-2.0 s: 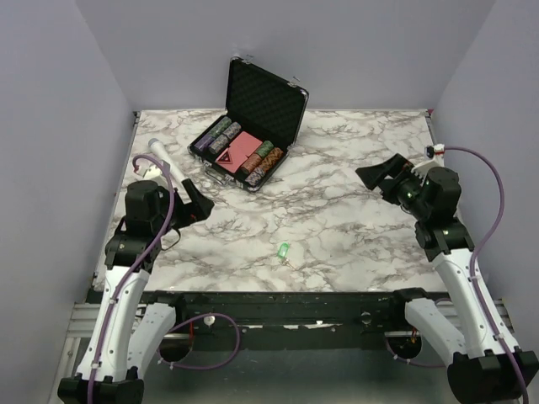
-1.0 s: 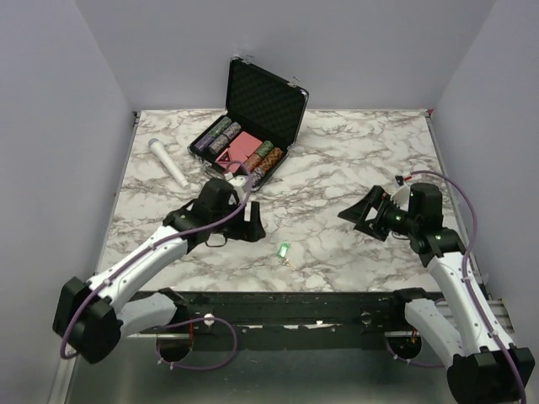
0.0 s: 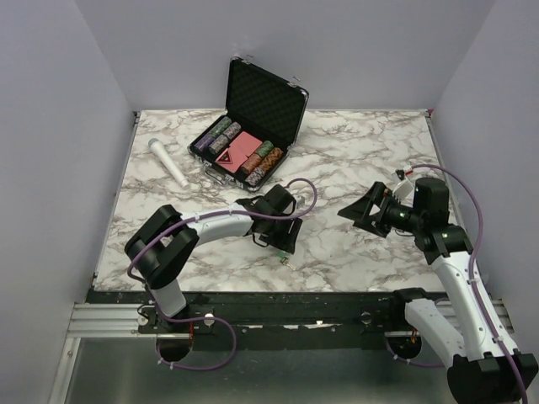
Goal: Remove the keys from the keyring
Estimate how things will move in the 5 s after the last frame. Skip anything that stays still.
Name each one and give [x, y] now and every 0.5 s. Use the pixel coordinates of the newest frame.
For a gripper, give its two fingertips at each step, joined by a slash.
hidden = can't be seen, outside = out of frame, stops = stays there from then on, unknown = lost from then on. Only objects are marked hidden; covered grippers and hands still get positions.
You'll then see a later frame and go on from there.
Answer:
keyring with key and green tag: [285, 254] [286, 256] [291, 258] [289, 257] [287, 258] [289, 232] [283, 204] [264, 190] [239, 182] [233, 179] [229, 179]
robot's left gripper: [280, 246]/[294, 252] [285, 248]/[293, 251] [290, 249]/[290, 249] [290, 249]/[290, 249] [289, 248]/[289, 248] [290, 224]/[290, 224] [280, 194]/[280, 194] [257, 178]/[257, 178] [229, 172]/[229, 172] [224, 169]/[224, 169] [219, 171]/[219, 171]
robot's right gripper: [340, 212]/[354, 223] [341, 212]/[355, 222] [341, 213]/[355, 222] [341, 213]/[355, 222] [341, 212]/[353, 222] [340, 213]/[348, 220] [347, 184]/[349, 182] [290, 145]/[291, 142] [272, 187]/[263, 172] [254, 190]/[246, 178] [240, 190]/[235, 182]

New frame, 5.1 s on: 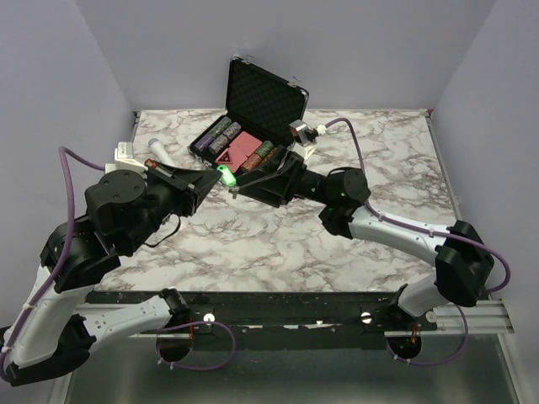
robot's right gripper: [238, 190]/[233, 182] [236, 192]/[232, 186] [234, 195]/[229, 188] [230, 194]/[228, 191] stops

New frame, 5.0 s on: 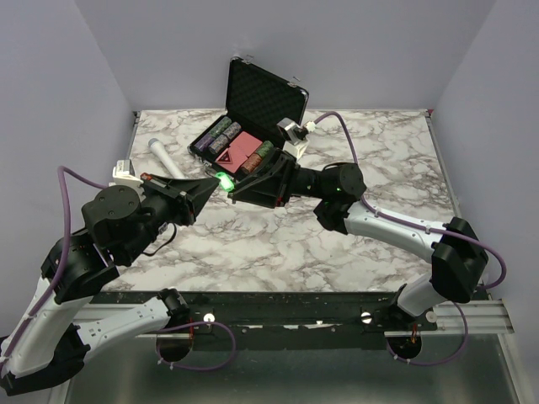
keyring with key and green tag: [227, 184] [225, 183] [226, 184] [226, 185] [226, 190] [241, 215] [266, 242] [277, 253] [282, 257] [285, 261] [293, 263]
robot's left gripper: [217, 178]/[217, 178] [216, 178]/[216, 178] [216, 178]/[216, 178] [217, 178]/[217, 178] [216, 180]/[216, 180] [198, 197]/[199, 180] [241, 210]/[251, 224] [262, 233]/[265, 246] [278, 240]/[280, 247] [285, 246]/[285, 246] [294, 250]/[294, 250]
robot's right gripper: [232, 197]/[229, 193] [231, 198]/[228, 194] [231, 198]/[228, 194] [230, 197]/[228, 194] [230, 196]/[230, 196] [236, 211]/[236, 211] [268, 243]/[268, 243] [279, 250]/[279, 250] [281, 254]/[281, 254] [285, 254]/[285, 254] [293, 254]/[293, 254]

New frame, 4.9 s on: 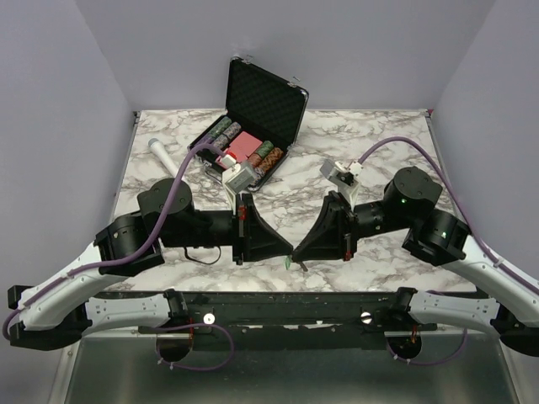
keyring with key and green tag: [293, 263] [295, 261] [296, 261] [291, 258] [290, 254] [289, 252] [292, 250] [292, 251] [285, 250] [285, 234] [284, 243]
robot's left gripper: [293, 250]/[293, 250] [296, 247]/[297, 249] [295, 249]/[295, 249] [292, 243]/[292, 243] [290, 237]/[290, 237] [289, 235]/[289, 235] [281, 239]/[289, 255] [281, 238]/[285, 249] [291, 236]/[293, 241] [271, 224]/[272, 230] [279, 224]/[280, 228]
robot's right gripper: [292, 254]/[292, 254] [293, 251]/[293, 251] [293, 251]/[293, 251] [291, 249]/[290, 245] [290, 246]/[288, 239] [287, 237]/[287, 237] [289, 241]/[289, 241] [290, 242]/[290, 242] [287, 239]/[287, 239] [284, 234]/[284, 234] [284, 232]/[284, 232]

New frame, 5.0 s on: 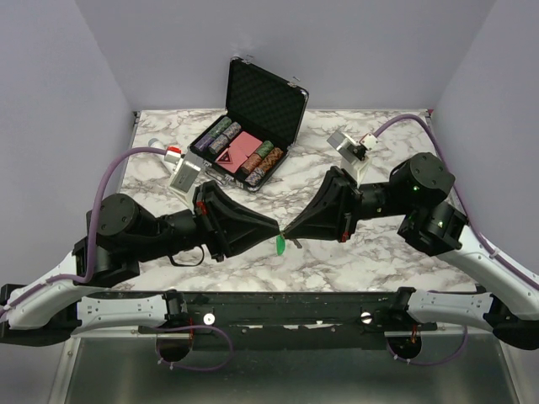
robot's left gripper: [279, 224]/[280, 228] [277, 220]/[279, 230] [263, 211]/[268, 227] [277, 216]/[281, 223] [282, 224]/[282, 224] [276, 239]/[276, 239] [265, 250]/[268, 265] [258, 219]/[262, 232] [275, 212]/[277, 217] stops
robot's right gripper: [284, 232]/[284, 232] [283, 232]/[283, 232] [284, 232]/[284, 232] [283, 232]/[283, 232] [282, 231]/[282, 231] [281, 239]/[281, 239] [278, 242]/[278, 242] [277, 238]/[277, 238] [277, 231]/[277, 231] stops

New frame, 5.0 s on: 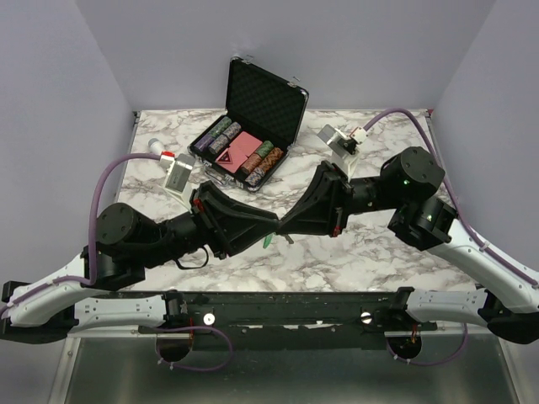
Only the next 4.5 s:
keyring with key and green tag: [274, 239] [276, 238] [281, 245] [287, 263] [293, 279] [294, 286] [286, 252] [300, 211] [270, 222] [265, 234]
robot's left gripper: [278, 215]/[280, 221] [279, 219]/[279, 219] [286, 225]/[286, 225] [287, 248]/[287, 248] [293, 274]/[293, 274] [297, 285]/[297, 285] [271, 229]/[280, 251] [231, 202]/[237, 210] [232, 198]/[242, 204] [251, 210]/[258, 219]
robot's right gripper: [275, 228]/[275, 228] [275, 226]/[275, 226] [280, 230]/[280, 230] [282, 251]/[282, 251] [289, 277]/[289, 277] [293, 287]/[293, 287] [282, 245]/[282, 245] [310, 192]/[310, 192] [270, 219]/[270, 219] [265, 230]/[265, 230]

